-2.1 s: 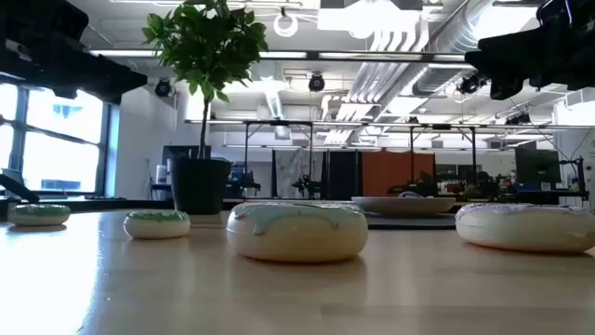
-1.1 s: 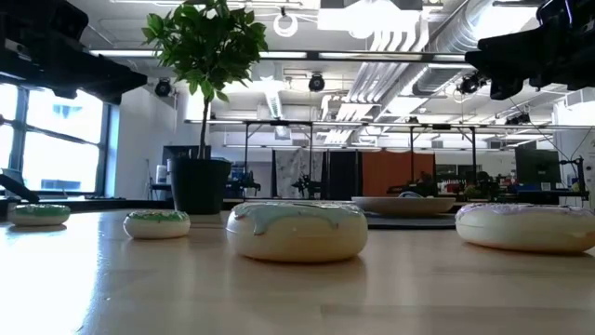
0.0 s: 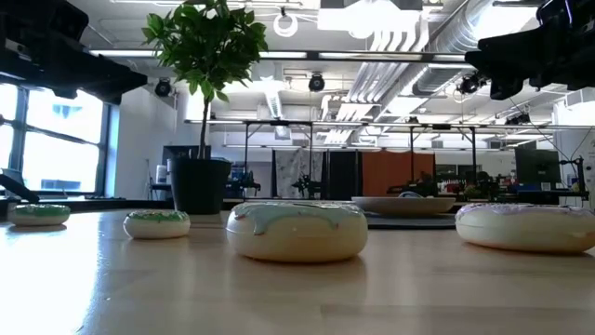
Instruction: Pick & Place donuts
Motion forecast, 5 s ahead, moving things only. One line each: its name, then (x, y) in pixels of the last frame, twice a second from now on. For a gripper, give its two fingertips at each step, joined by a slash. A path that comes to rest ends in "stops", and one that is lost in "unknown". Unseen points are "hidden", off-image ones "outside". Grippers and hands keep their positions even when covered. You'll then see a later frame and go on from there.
robot's left gripper: (147, 81)/(132, 74) (147, 80)/(132, 74) (147, 80)/(131, 74) (147, 80)/(131, 74) (147, 81)/(132, 74) (147, 81)/(132, 74) (147, 80)/(131, 74) (149, 73)/(135, 65) (150, 70)/(136, 62) (147, 56)/(130, 46) (152, 16)/(145, 3)
robot's right gripper: (477, 48)/(465, 58) (477, 48)/(465, 58) (477, 48)/(465, 58) (477, 48)/(464, 58) (477, 48)/(464, 58) (477, 48)/(465, 58) (477, 46)/(465, 56) (457, 72)/(459, 76) (461, 94)/(468, 98) (458, 82)/(456, 90) (452, 58)/(448, 67)

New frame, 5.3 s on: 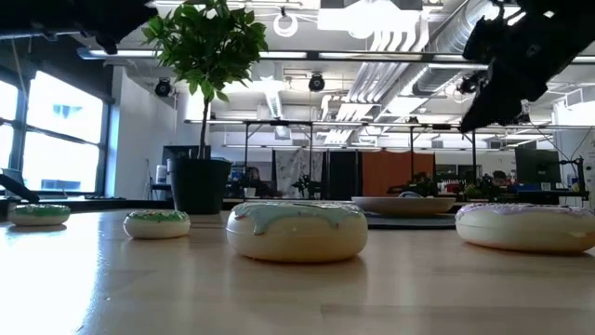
pink frosted donut: hidden hidden hidden (480, 192) (399, 140) (401, 184) (394, 182) (401, 178) (400, 177) (400, 192) (406, 197)
robot's left gripper: (163, 13)/(160, 1) (198, 64)/(200, 60) (202, 62)/(204, 59) (202, 62)/(204, 60) (205, 52)/(207, 49) (205, 52)/(207, 49) (233, 66)/(238, 64) (323, 120)/(335, 122) (386, 149)/(398, 154) (382, 172)/(394, 177) (383, 168)/(394, 174)
robot's right gripper: (465, 123)/(461, 131) (521, 188)/(519, 188) (517, 224)/(515, 220) (474, 194)/(474, 194) (397, 144)/(398, 144) (400, 184)/(405, 183) (394, 184)/(402, 183) (400, 177)/(408, 178) (400, 179)/(407, 180) (392, 174)/(398, 177) (396, 176)/(403, 177)

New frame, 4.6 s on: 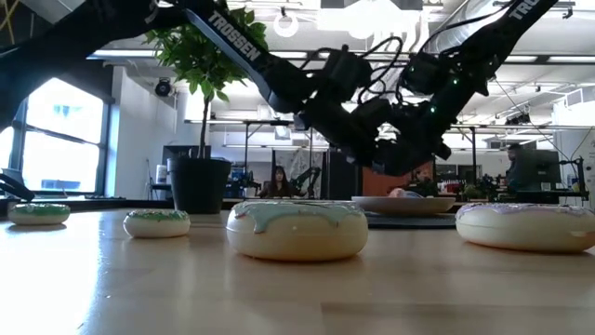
robot's left gripper: (385, 170)/(397, 176) (381, 158)/(393, 164) (285, 131)/(292, 141) (204, 68)/(210, 76) (169, 118)/(176, 124) (171, 123)/(179, 129) stops
robot's right gripper: (390, 172)/(397, 175) (396, 176)/(403, 177) (389, 174)/(394, 176) (362, 148)/(363, 155) (343, 168)/(348, 177) (327, 212)/(335, 222) (321, 208)/(322, 209) (320, 203)/(324, 212) (321, 206)/(323, 210) (317, 201)/(317, 202) (378, 143)/(378, 143)

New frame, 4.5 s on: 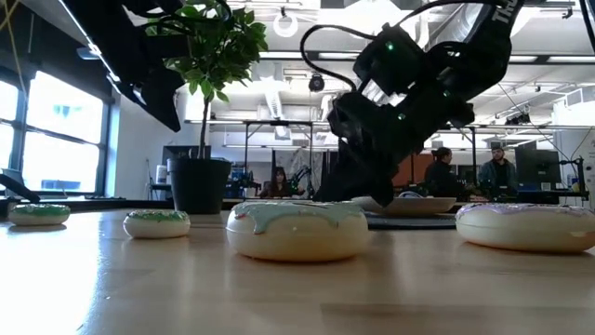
pink frosted donut: hidden hidden (406, 172) (397, 184) (389, 196) hidden hidden hidden hidden hidden hidden
robot's left gripper: (173, 122)/(180, 128) (173, 122)/(181, 128) (174, 122)/(183, 128) (175, 122)/(183, 128) (176, 122)/(184, 127) (176, 122)/(185, 127) (178, 122)/(186, 126) (174, 142)/(178, 145) (179, 156)/(180, 159) (186, 153)/(188, 156) (185, 155)/(187, 157)
robot's right gripper: (317, 201)/(317, 202) (378, 143)/(378, 143) (408, 161)/(408, 161) (395, 189)/(395, 189) (391, 186)/(391, 186) (401, 192)/(403, 192) (387, 170)/(394, 170) (382, 157)/(385, 163) (576, 162)/(565, 176) outside outside

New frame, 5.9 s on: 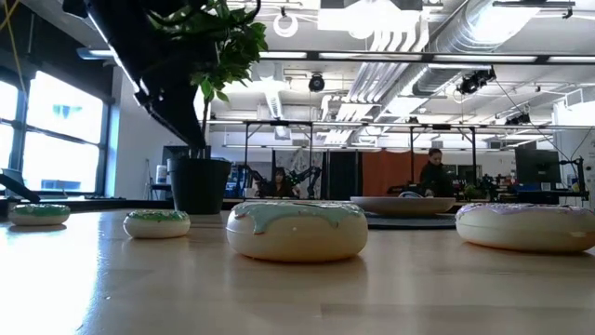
cream-colored donut: hidden (567, 110) (461, 140) (416, 160) (424, 173) (420, 189) (416, 189) (413, 189) (413, 189) stops
robot's left gripper: (202, 148)/(206, 147) (233, 128)/(240, 123) (237, 125)/(244, 118) (240, 122)/(248, 115) (240, 122)/(247, 116) (240, 122)/(247, 116) (240, 122)/(247, 116) (260, 98)/(269, 93) (283, 35)/(295, 24) (336, 130)/(347, 121) (397, 161)/(410, 157)
robot's right gripper: outside outside (441, 142)/(441, 143) (416, 161)/(417, 161) (425, 172)/(425, 172) (426, 195)/(427, 195) (424, 198)/(429, 198) (414, 190)/(422, 191) (413, 189)/(421, 191) (413, 189)/(421, 191) (406, 185)/(412, 189)

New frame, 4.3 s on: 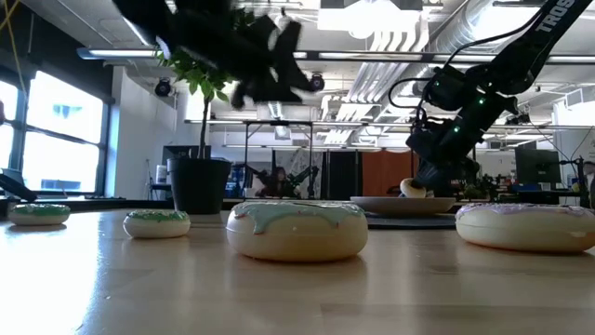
robot's left gripper: (305, 96)/(317, 87) (380, 155)/(392, 150) (401, 165)/(415, 163) (387, 174)/(400, 173) (375, 150)/(388, 146) (317, 99)/(328, 96) (234, 91)/(243, 86) (115, 155)/(121, 151) (66, 185)/(74, 184) (56, 198)/(64, 201) (66, 208)/(72, 210)
robot's right gripper: (413, 189)/(421, 191) (410, 187)/(417, 190) (403, 182)/(409, 187) (401, 168)/(406, 173) (405, 173)/(411, 176) (395, 144)/(399, 150) (375, 87)/(374, 96) (372, 86)/(372, 94) (372, 88)/(372, 96) (373, 89)/(372, 96) (322, 78)/(318, 86)

